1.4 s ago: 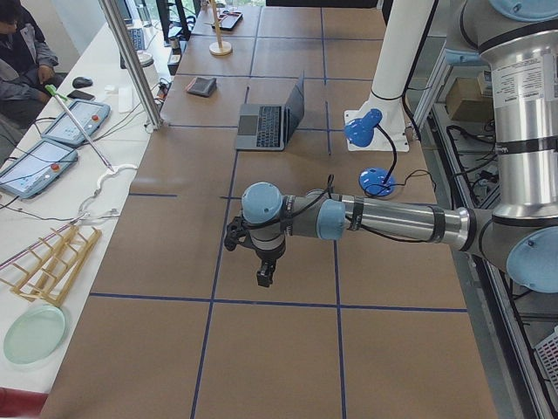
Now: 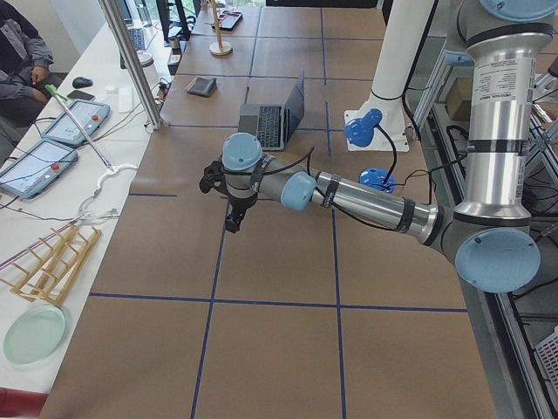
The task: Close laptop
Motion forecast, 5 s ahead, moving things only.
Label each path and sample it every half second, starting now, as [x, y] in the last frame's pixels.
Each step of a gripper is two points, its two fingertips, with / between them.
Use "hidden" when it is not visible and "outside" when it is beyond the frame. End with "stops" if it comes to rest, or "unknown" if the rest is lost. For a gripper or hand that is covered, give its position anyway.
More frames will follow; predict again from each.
left gripper: [230, 232]/[234, 230] [252, 208]/[255, 206] [274, 183]/[277, 182] [292, 163]/[294, 161] [307, 145]/[310, 143] [304, 137]/[307, 136] [302, 130]/[304, 128] [299, 123]/[300, 121] [289, 123]/[291, 121] [280, 123]/[282, 121] [270, 124]/[272, 123]
right gripper: outside outside [299, 60]/[302, 59] [305, 68]/[308, 67] [314, 79]/[316, 78] [309, 78]/[312, 77] [304, 77]/[307, 76] [299, 76]/[302, 75] [291, 75]/[294, 74] [282, 75]/[285, 74] [274, 76]/[276, 75]

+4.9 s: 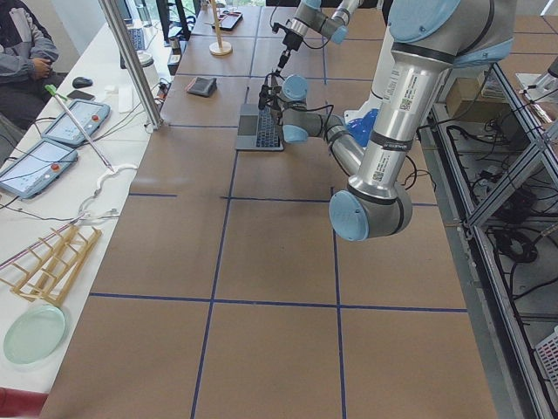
left gripper: [274, 123]/[276, 121] [262, 128]/[263, 126] [250, 139]/[252, 138] [243, 148]/[245, 147] [238, 156]/[240, 154] [229, 189]/[232, 187] [219, 233]/[223, 231] [228, 272]/[232, 270] [253, 295]/[257, 293] stops
right gripper: [276, 74]/[279, 73] [266, 79]/[269, 78] [257, 89]/[260, 88] [249, 87]/[252, 86] [242, 79]/[245, 77] outside outside outside outside outside outside

